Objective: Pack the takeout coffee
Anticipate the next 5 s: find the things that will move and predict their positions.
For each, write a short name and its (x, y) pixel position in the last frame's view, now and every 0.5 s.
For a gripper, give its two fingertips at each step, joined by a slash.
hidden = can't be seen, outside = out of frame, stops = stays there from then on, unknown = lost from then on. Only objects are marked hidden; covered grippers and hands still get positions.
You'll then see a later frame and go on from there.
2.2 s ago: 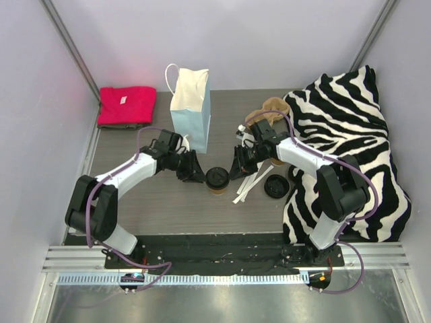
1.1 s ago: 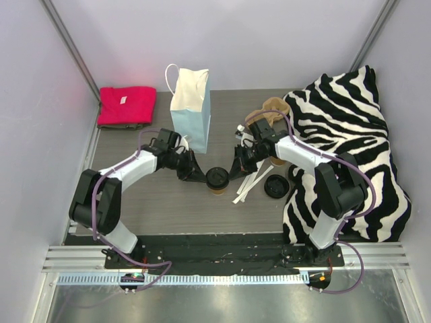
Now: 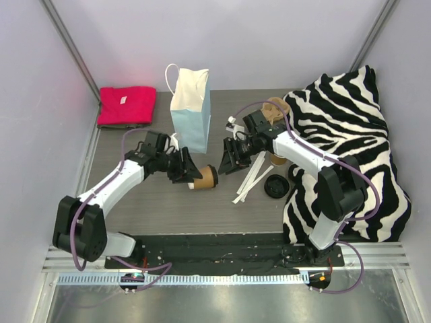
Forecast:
brown coffee cup with black lid: (203, 178) (204, 176) (205, 175) (205, 174) hidden (204, 163) (205, 163) (207, 163) (208, 163) (209, 162) (215, 159)
robot's left gripper: (194, 180)/(202, 177) (182, 173)/(199, 174) (190, 170)/(204, 188) (194, 171)/(203, 187) (192, 166)/(199, 178) (198, 163)/(204, 176) (201, 162)/(207, 176) (202, 162)/(207, 176) (202, 162)/(207, 175) (202, 163)/(208, 176) (193, 160)/(204, 182)
robot's right gripper: (219, 173)/(226, 173) (219, 170)/(229, 171) (224, 163)/(237, 166) (229, 162)/(242, 165) (228, 156)/(240, 159) (215, 155)/(224, 139) (214, 165)/(223, 147) (211, 168)/(220, 151) (210, 169)/(219, 151) (210, 167)/(219, 151) (214, 161)/(223, 148)

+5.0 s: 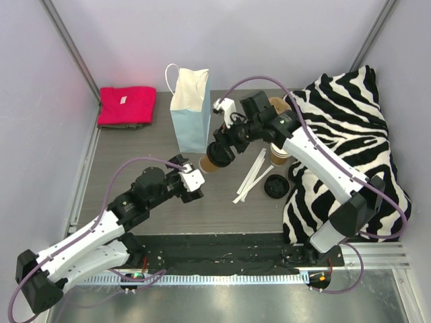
brown coffee cup with black lid: (215, 158) (242, 144) (246, 141) stops
robot's left gripper: (189, 161)/(201, 184) (166, 167)/(184, 187) (154, 165)/(176, 179) (156, 166)/(178, 180) (157, 166)/(179, 180) (158, 166)/(179, 180) (160, 165)/(181, 178) stops
robot's right gripper: (217, 157)/(226, 145) (240, 141)/(250, 128) (243, 137)/(252, 125) (241, 137)/(250, 126) (240, 140)/(251, 128) (237, 129)/(251, 115) (272, 105)/(285, 104) (274, 106)/(284, 108) (273, 111)/(282, 109) (278, 115)/(285, 109) (280, 120)/(285, 114)

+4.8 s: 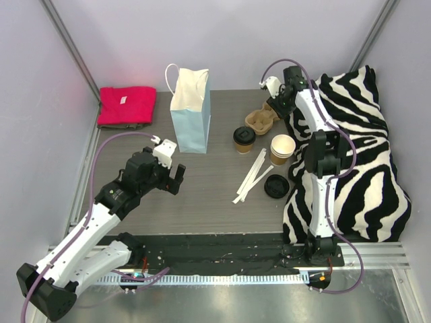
brown pulp cup carrier: (267, 114) (267, 114) (267, 114) (267, 113) (268, 111) (266, 109) (264, 105) (262, 102) (260, 103) (258, 104) (263, 96)
brown pulp cup carrier: (267, 113) (267, 113) (267, 113) (267, 112) (268, 110) (267, 107) (265, 103) (263, 100) (261, 101) (260, 102) (263, 94)
brown pulp cup carrier: (267, 115) (267, 115) (267, 115) (267, 115) (268, 112) (266, 110) (264, 109) (261, 111) stops
robot's right gripper: (279, 117)/(285, 111) (279, 119)/(284, 113) (278, 118)/(283, 112) (276, 118)/(281, 112) (277, 116)/(277, 116) (274, 114)/(274, 114) (274, 110)/(274, 110) (273, 101)/(273, 101) stops

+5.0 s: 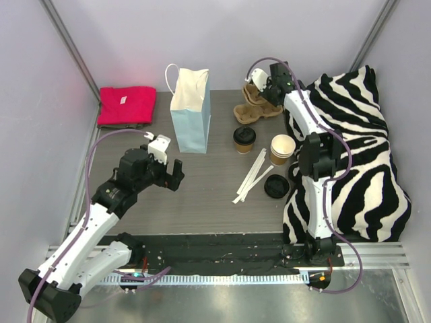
brown pulp cup carrier: (263, 96) (258, 91) (238, 117) (219, 152) (211, 165) (211, 168) (208, 175) (201, 194) (193, 196) stops
brown pulp cup carrier: (263, 94) (259, 89) (239, 114) (219, 150) (211, 163) (211, 165) (209, 169) (203, 180) (214, 160) (251, 115) (257, 108)
robot's left gripper: (162, 164)/(183, 174) (174, 145)/(190, 166) (191, 144)/(195, 165) (184, 158)/(186, 173) (192, 165)/(191, 175) (190, 166)/(189, 177) (188, 169)/(187, 185) (184, 183)/(182, 200) (177, 193)/(177, 212) (178, 191)/(179, 211) (171, 186)/(180, 207)
robot's right gripper: (273, 100)/(273, 100) (275, 90)/(275, 90) (249, 127)/(249, 127) (234, 156)/(234, 156) (227, 166)/(227, 166) (228, 167)/(228, 167) (227, 161)/(227, 161) (220, 172)/(220, 172) (230, 147)/(230, 147) (274, 106)/(274, 106) (266, 104)/(266, 104)

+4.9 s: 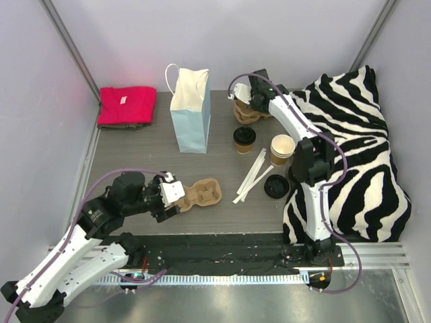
brown pulp cup carrier: (193, 196) (193, 196) (193, 196) (193, 196) (193, 196) (182, 198) (141, 180) (139, 174) stops
robot's left gripper: (174, 187)/(181, 208) (167, 185)/(179, 204) (160, 177)/(175, 190) (164, 185)/(174, 192) (165, 187)/(172, 193) (162, 192)/(162, 192) (119, 188)/(119, 188) (117, 189)/(124, 185) (104, 165)/(125, 166) (159, 110)/(174, 132) (182, 108)/(191, 128)
robot's right gripper: (267, 107)/(267, 107) (267, 105)/(267, 105) (266, 111)/(269, 103) (264, 101)/(277, 81) (267, 88)/(288, 68) (271, 105)/(292, 85) (277, 120)/(300, 101) (272, 107)/(297, 91) (273, 105)/(299, 91) (269, 100)/(295, 88) (260, 102)/(284, 92)

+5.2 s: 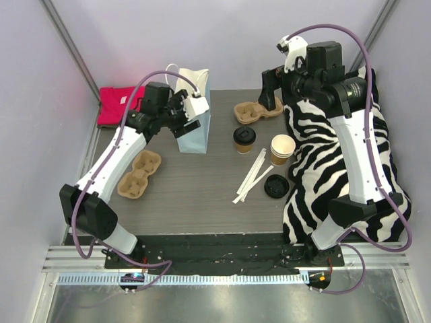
light blue paper bag: (191, 111) (195, 114) (195, 143) (196, 166) (198, 172) (199, 172) (200, 171) (197, 171) (202, 170) stops
robot's left gripper: (184, 108)/(191, 127) (195, 122)/(195, 123) (192, 159)/(192, 159) (182, 191)/(182, 191) (182, 196)/(182, 196) (185, 195)/(185, 195) (184, 197)/(184, 197) (170, 154)/(178, 175) (134, 131)/(157, 141) (138, 136)/(148, 154) (150, 135)/(149, 149)
robot's right gripper: (260, 100)/(284, 90) (258, 93)/(282, 84) (261, 76)/(286, 61) (229, 105)/(243, 89) (211, 133)/(220, 116) (206, 140)/(212, 126) (208, 135)/(208, 135) (209, 133)/(209, 133) (208, 129)/(208, 129) (207, 136)/(207, 136) (208, 139)/(208, 139)

